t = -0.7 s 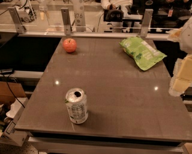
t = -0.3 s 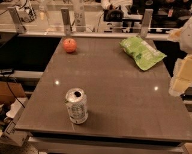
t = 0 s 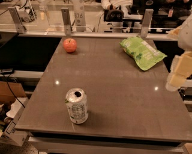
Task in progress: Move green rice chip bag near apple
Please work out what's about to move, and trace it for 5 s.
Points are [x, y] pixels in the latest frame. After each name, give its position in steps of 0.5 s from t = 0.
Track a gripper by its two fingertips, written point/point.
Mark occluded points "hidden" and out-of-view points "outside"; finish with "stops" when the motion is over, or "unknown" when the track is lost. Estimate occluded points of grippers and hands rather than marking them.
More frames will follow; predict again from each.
green rice chip bag: [142, 53] [142, 53] [142, 53] [142, 53] [142, 53] [142, 53] [142, 53] [142, 53] [142, 53] [140, 52] [135, 52]
robot gripper with yellow fingers: [170, 89]/[169, 80] [166, 78]/[166, 70] [161, 70]/[162, 62] [156, 63]/[158, 56] [151, 60]/[153, 53] [146, 60]/[148, 52] [142, 60]/[143, 51] [138, 61]/[140, 51] [137, 59]/[139, 52] [137, 57]/[139, 53] [134, 52]/[135, 50]

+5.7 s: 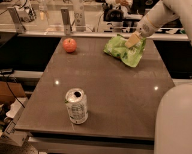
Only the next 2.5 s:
green rice chip bag: [126, 50] [118, 49] [110, 48] [104, 48] [100, 49] [97, 50]
robot gripper with yellow fingers: [126, 46]/[128, 44] [119, 44]/[120, 42] [111, 42]/[112, 40] [106, 42]/[107, 40] [102, 42]/[103, 40] [98, 43]/[99, 41]

